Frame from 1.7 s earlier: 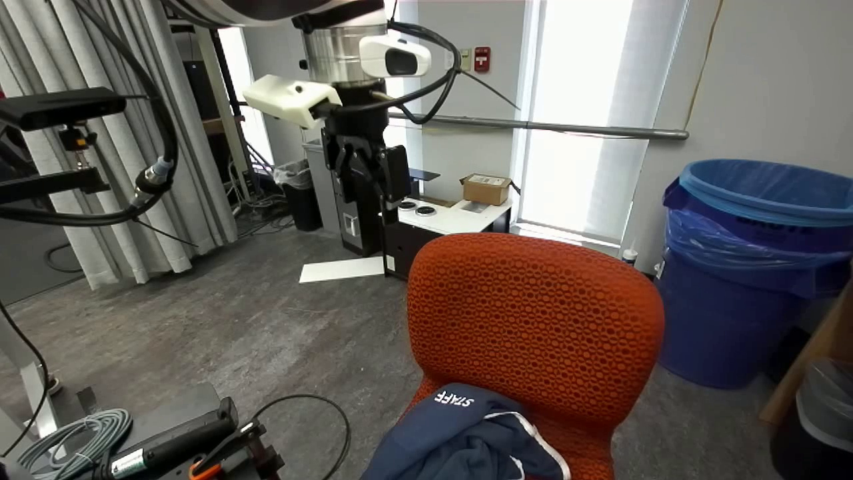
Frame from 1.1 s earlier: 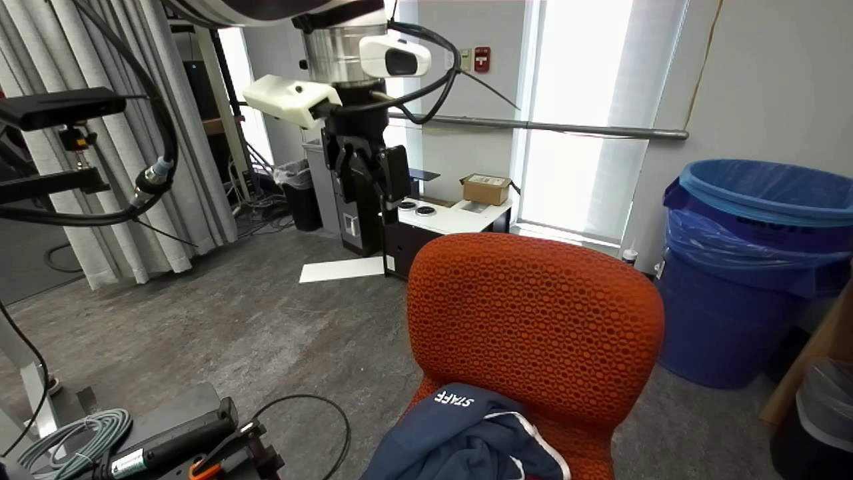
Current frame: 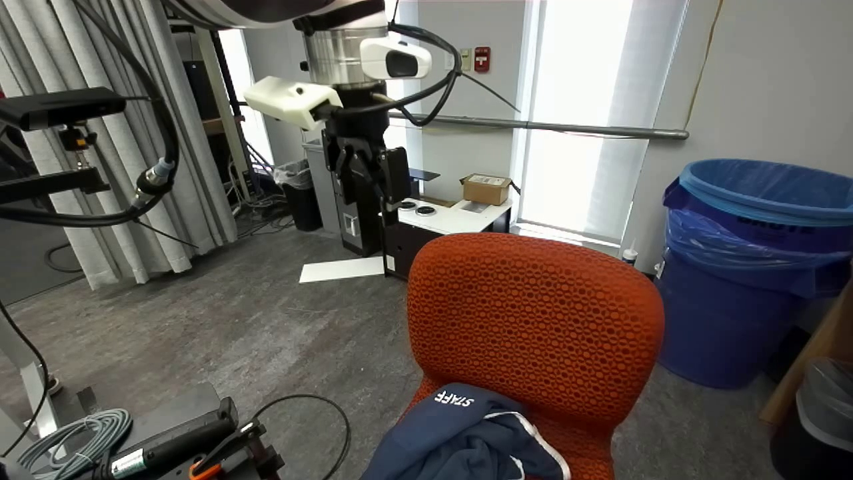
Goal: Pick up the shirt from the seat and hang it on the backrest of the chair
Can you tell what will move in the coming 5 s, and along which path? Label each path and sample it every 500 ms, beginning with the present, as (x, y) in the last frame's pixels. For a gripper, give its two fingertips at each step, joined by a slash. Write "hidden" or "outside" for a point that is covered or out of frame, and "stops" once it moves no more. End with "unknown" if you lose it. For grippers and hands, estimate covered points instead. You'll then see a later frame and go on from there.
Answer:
gripper: (392, 224)/(355, 204) (405, 236)/(368, 215) (428, 261)/(393, 240) (446, 306)/(411, 285) (461, 348)/(425, 327) (464, 373)/(428, 351) (466, 370)/(430, 347) (466, 380)/(431, 357) (475, 421)/(442, 398) (480, 418)/(450, 398) (481, 429)/(458, 413)

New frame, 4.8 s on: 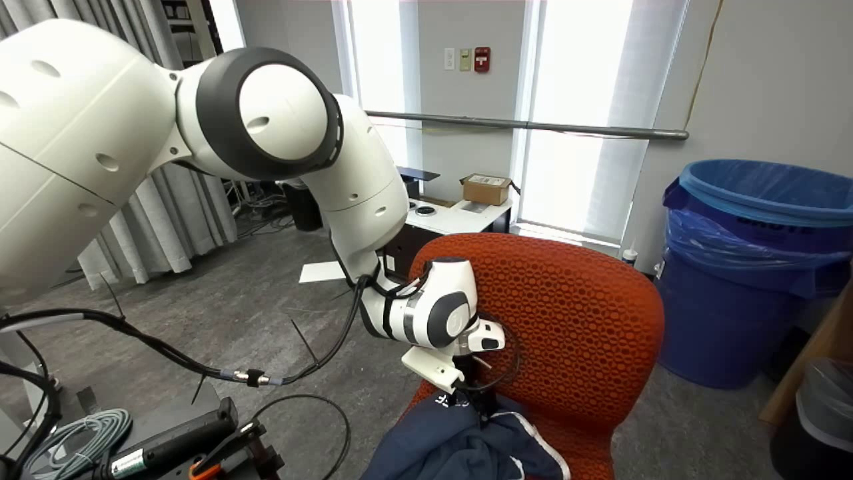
navy blue shirt: (465, 443) (466, 442) (467, 440) (469, 432) (473, 414) (479, 390) (485, 369) (486, 367) (488, 369) stops
gripper: (483, 425)/(454, 405) (482, 419)/(468, 410) (494, 388)/(493, 388) (509, 369)/(508, 368) (506, 304)/(505, 304) (521, 247)/(520, 247) (527, 207)/(527, 207) (531, 208)/(530, 208) (541, 224)/(541, 224) (548, 237)/(547, 237) (555, 238)/(541, 235)

